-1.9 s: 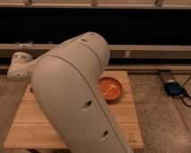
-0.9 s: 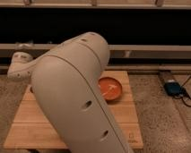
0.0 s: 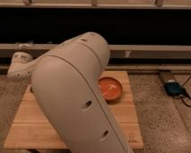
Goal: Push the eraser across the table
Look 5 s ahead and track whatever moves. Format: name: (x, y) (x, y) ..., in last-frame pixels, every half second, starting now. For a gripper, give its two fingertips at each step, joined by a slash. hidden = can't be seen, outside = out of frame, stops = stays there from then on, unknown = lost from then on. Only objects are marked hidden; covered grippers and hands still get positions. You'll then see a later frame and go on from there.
robot's right gripper: (48, 85)/(25, 85) (48, 84)/(26, 84) (54, 92)/(31, 91) (52, 111)/(27, 108) (53, 124)/(29, 121) (53, 124)/(29, 121) (54, 126)/(38, 123) (55, 136)/(53, 135) (56, 145)/(54, 145) (61, 150)/(59, 149) (64, 150)/(62, 150)

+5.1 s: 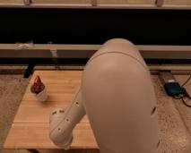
beige rectangular sponge: hidden (77, 113) (77, 113) (78, 112) (78, 110) (78, 108) (78, 106) stops
robot's right gripper: (64, 150)/(63, 149) (65, 146)/(64, 146) (65, 142)/(64, 142) (63, 137)/(62, 137) (62, 131)/(60, 130) (64, 124)/(63, 124) (64, 117)/(63, 117) (64, 112)/(63, 112) (65, 106)/(64, 106) (67, 100)/(66, 100) (68, 95)/(66, 95)

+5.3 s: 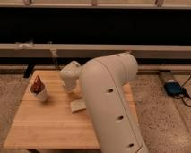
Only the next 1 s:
robot's right gripper: (70, 94)/(63, 93) (75, 95)/(58, 93) (77, 97)/(58, 94)

